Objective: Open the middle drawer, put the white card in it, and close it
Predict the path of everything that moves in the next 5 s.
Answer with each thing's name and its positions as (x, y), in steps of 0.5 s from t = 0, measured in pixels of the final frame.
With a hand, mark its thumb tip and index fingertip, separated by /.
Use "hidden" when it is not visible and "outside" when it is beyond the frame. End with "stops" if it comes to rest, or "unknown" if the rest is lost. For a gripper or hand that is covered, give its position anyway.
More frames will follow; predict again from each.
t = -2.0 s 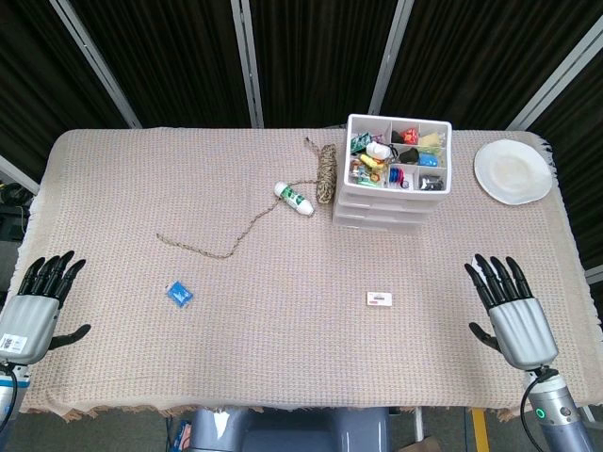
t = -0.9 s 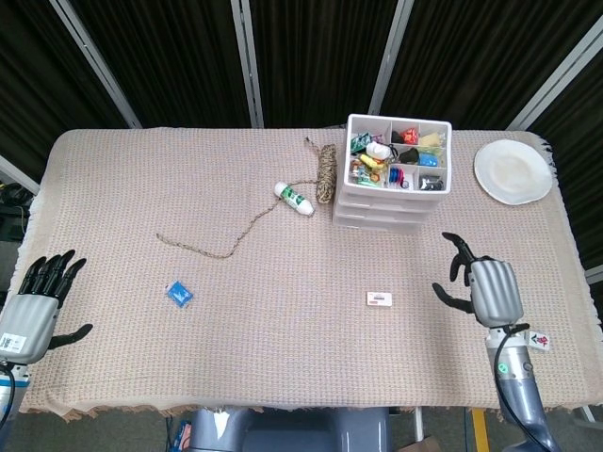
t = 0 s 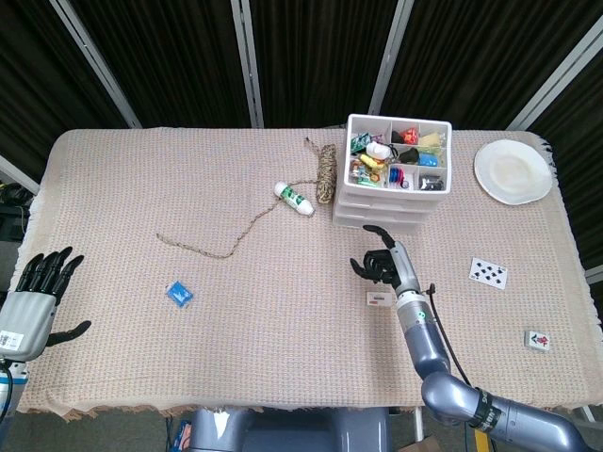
right robot hand: (351, 259)/(364, 227) (357, 234)/(377, 204) (367, 229)/(385, 204) (364, 223)/(377, 203) (363, 217)/(372, 202) (362, 221)/(369, 207) (362, 232)/(367, 218) (368, 244)/(375, 223) (386, 243)/(395, 210) (401, 235)/(410, 204) (406, 233)/(411, 215)

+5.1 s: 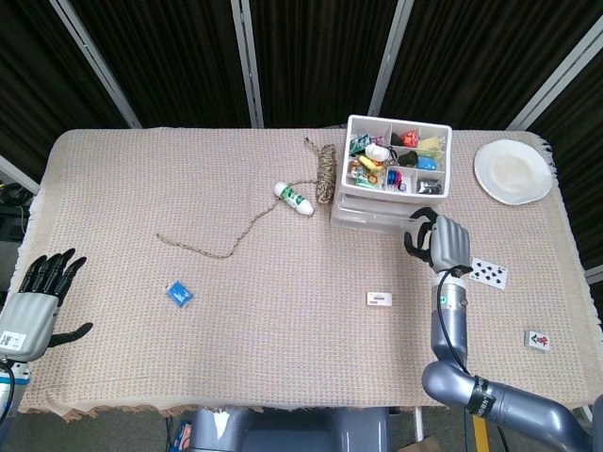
translucent plastic drawer: (387, 201) (386, 210) (385, 218) (384, 224) stops
right robot hand: (407, 233)/(411, 218) (409, 244)/(412, 229) (408, 256)/(410, 240) (408, 270)/(417, 235) (403, 304)/(409, 263) (398, 320)/(400, 285) (396, 316)/(400, 284) (389, 313)/(393, 284) (386, 310)/(390, 287) (385, 308)/(388, 291) (383, 306)/(385, 291)

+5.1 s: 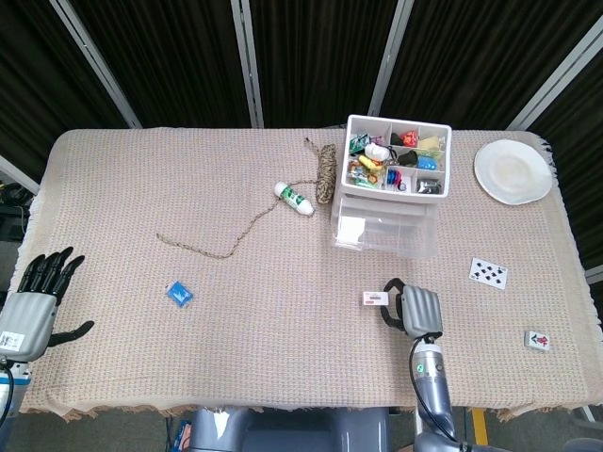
white card: (375, 299) (393, 293) (401, 249) (398, 234) (394, 236) (394, 236) (394, 236) (394, 236) (397, 232) (400, 227) (400, 225)
right robot hand: (383, 306)/(384, 291) (399, 302)/(402, 285) (408, 259)/(413, 240) (409, 235)/(417, 207) (403, 242)/(411, 206) (387, 272)/(387, 243) (415, 303)/(387, 282) (407, 299)/(382, 276) (401, 286)/(378, 262) (393, 276)/(371, 252) (385, 275)/(363, 251)

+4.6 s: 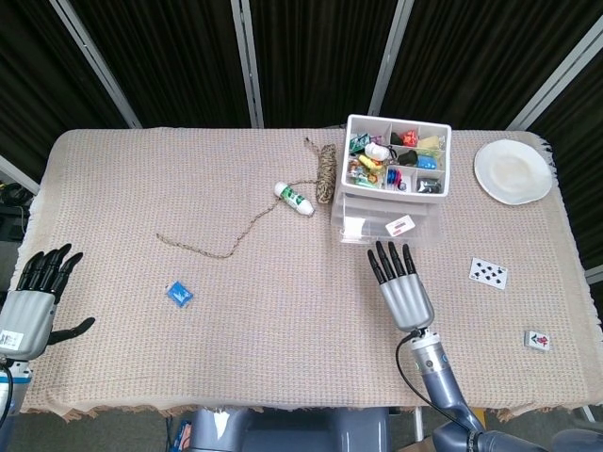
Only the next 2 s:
white card: (400, 226) (399, 225) (399, 212) hidden hidden
translucent plastic drawer: (390, 217) (390, 216) (389, 205) (388, 194) (388, 193)
right robot hand: (391, 274)/(369, 250) (383, 275)/(361, 251) (383, 258)/(364, 234) (389, 238)/(372, 214) (392, 241)/(375, 218)

